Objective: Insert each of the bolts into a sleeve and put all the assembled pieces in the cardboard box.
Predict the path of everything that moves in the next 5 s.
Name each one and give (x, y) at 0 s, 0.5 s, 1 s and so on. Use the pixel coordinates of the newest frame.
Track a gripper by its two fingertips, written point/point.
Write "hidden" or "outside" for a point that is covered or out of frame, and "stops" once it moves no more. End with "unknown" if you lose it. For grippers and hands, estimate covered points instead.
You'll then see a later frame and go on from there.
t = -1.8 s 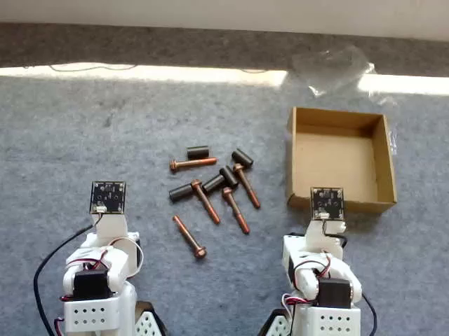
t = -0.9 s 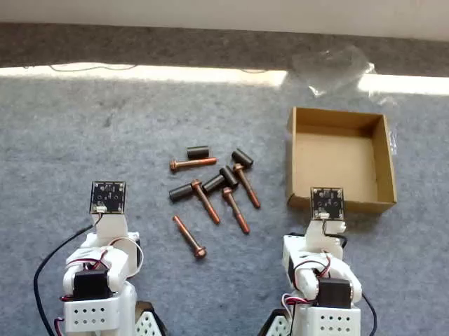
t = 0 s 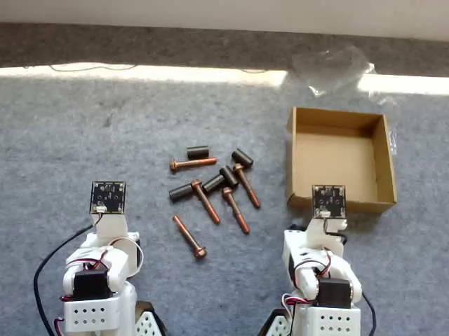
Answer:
right gripper: (297, 227)/(302, 227) (296, 223)/(302, 223) (292, 233)/(298, 233) (291, 234)/(297, 233) (301, 225)/(307, 223) (311, 216)/(318, 214) (311, 203)/(319, 200) (271, 177)/(283, 169) (238, 156)/(255, 145) (235, 159)/(253, 147) (232, 162)/(252, 149)

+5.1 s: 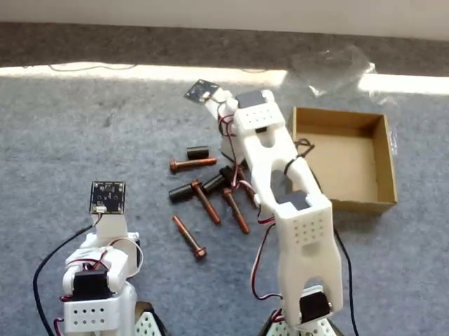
black cylindrical sleeve: hidden hidden hidden hidden hidden hidden (279, 142) (279, 168) (278, 198) (276, 208) (276, 210)
left gripper: (118, 239)/(123, 239) (118, 239)/(123, 239) (118, 239)/(123, 239) (118, 239)/(123, 239) (118, 239)/(123, 239) (118, 239)/(123, 239) (118, 239)/(123, 239) (120, 236)/(125, 237) (125, 228)/(129, 232) (130, 226)/(134, 230) (136, 227)/(139, 232)
right gripper: (232, 162)/(251, 149) (236, 166)/(251, 153) (237, 166)/(250, 154) (239, 164)/(251, 154) (249, 144)/(262, 135) (263, 122)/(277, 115) (271, 142)/(286, 135) (273, 177)/(289, 169) (269, 206)/(286, 200) (268, 215)/(285, 209) (267, 216)/(284, 211)

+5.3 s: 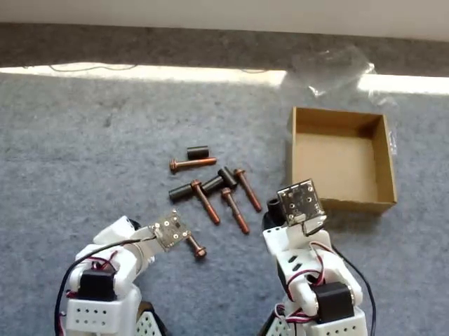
black cylindrical sleeve: (276, 211) (275, 212) (275, 213) (275, 213) (279, 213) (297, 209) stops
left gripper: (140, 228)/(142, 232) (137, 222)/(139, 226) (135, 215)/(137, 220) (144, 211)/(144, 218) (171, 216)/(169, 229) (187, 219)/(182, 237) (193, 217)/(186, 237) (199, 231)/(189, 243) (199, 234)/(194, 241) stops
right gripper: (267, 216)/(284, 211) (266, 217)/(284, 212) (265, 218)/(283, 213) (265, 218)/(283, 213) (269, 217)/(287, 213) (288, 212)/(306, 211) stops

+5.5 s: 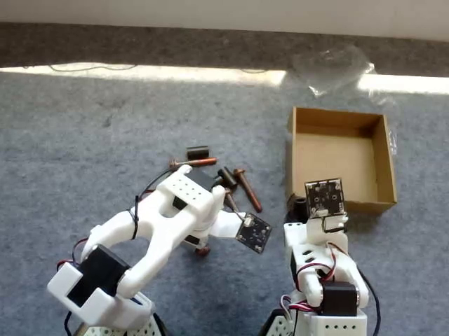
black cylindrical sleeve: (301, 209) (301, 209) (301, 209) (301, 209) (301, 209) (302, 209) (294, 210) (269, 206) (247, 194) (240, 185) (233, 176)
copper-coloured bolt: (192, 236) hidden hidden hidden hidden hidden hidden hidden hidden hidden (230, 107)
left gripper: (198, 237)/(192, 242) (203, 231)/(199, 237) (208, 225)/(206, 232) (213, 220)/(213, 227) (211, 202)/(212, 208) (208, 184)/(212, 190) (205, 158)/(209, 164) (188, 128)/(193, 134) (179, 116)/(187, 121) (200, 112)/(210, 116) (220, 107)/(233, 111)
right gripper: (291, 212)/(309, 211) (291, 212)/(309, 211) (291, 212)/(309, 211) (291, 212)/(309, 211) (291, 212)/(310, 211) (292, 212)/(310, 211) (284, 213)/(302, 211) (259, 209)/(277, 205) (238, 199)/(255, 193) (230, 190)/(248, 182) (223, 182)/(241, 172)

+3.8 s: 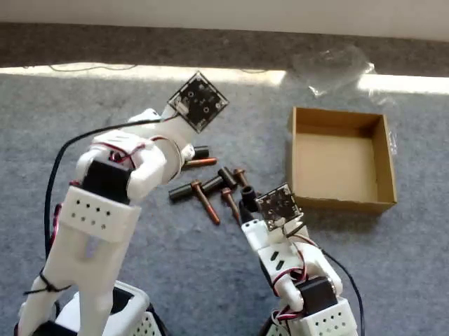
black cylindrical sleeve: (250, 198) (243, 189) (236, 180) (232, 174) (231, 174) (231, 175) (230, 175) (230, 175) hidden hidden hidden
copper-coloured bolt: hidden hidden hidden (231, 115) (222, 122) (223, 129) (224, 134) (226, 137) (229, 143) (230, 153) (230, 157)
left gripper: (171, 118)/(177, 123) (192, 113)/(200, 118) (212, 109)/(223, 113) (225, 113)/(239, 117) (216, 119)/(232, 121) (218, 127)/(233, 129) (218, 132)/(233, 134) (222, 134)/(236, 136) (224, 140)/(238, 142) (225, 150)/(239, 152) (225, 153)/(239, 156)
right gripper: (241, 202)/(257, 197) (233, 194)/(251, 186) (226, 185)/(244, 176) (222, 180)/(240, 170) stops

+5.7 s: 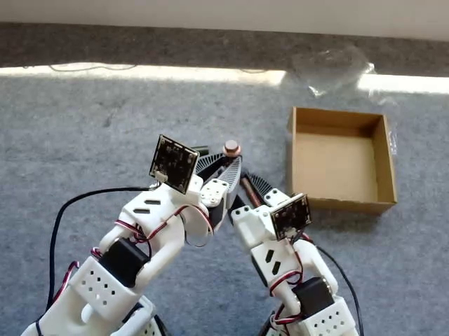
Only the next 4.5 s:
black cylindrical sleeve: hidden (233, 172) (234, 172) (233, 173) (233, 174) (242, 175) (258, 177) (273, 176) (289, 161) (305, 146)
copper-coloured bolt: (232, 159) (234, 165) (234, 165) (234, 168) (233, 172) (242, 174) (258, 176) (273, 174) (289, 161) (305, 148)
left gripper: (227, 155)/(241, 158) (226, 157)/(248, 162) (227, 156)/(248, 164) (222, 152)/(249, 163) (217, 149)/(249, 161) (196, 145)/(223, 156) (165, 142)/(180, 147) (139, 143)/(144, 143) (131, 156)/(137, 156) (124, 170)/(129, 170)
right gripper: (225, 180)/(242, 171) (225, 180)/(243, 172) (226, 180)/(243, 172) (226, 180)/(243, 172) (225, 180)/(243, 172) (234, 180)/(252, 173) (250, 179)/(268, 174) (265, 176)/(283, 173) (281, 164)/(299, 161) (297, 152)/(315, 150)

